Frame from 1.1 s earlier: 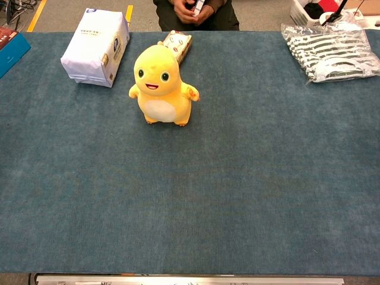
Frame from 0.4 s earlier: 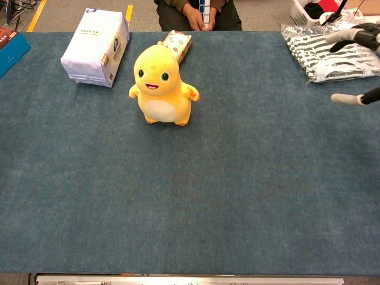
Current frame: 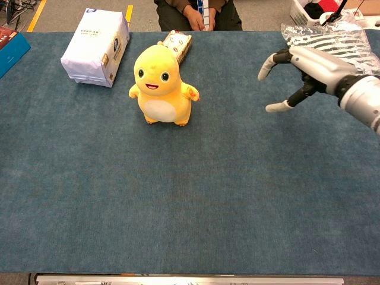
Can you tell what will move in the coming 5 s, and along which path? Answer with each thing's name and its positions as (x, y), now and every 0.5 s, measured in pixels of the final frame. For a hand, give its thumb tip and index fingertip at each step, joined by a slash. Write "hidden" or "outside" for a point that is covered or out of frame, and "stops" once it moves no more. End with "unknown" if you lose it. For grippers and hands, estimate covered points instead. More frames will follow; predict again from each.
yellow plush dinosaur: (163, 87) (163, 87) (163, 87) (163, 87) (162, 87) (161, 86) (162, 86) (163, 88) (167, 90) (170, 91) (170, 91)
robot hand: (267, 109)/(259, 79) (225, 98)/(220, 76) (202, 98)/(197, 82) (195, 104)/(192, 84) (193, 98)/(189, 83) (193, 95)/(187, 83) (192, 94)/(185, 82) (192, 89)/(188, 84) (197, 100)/(188, 82) (217, 105)/(204, 65) (273, 93)/(264, 46)

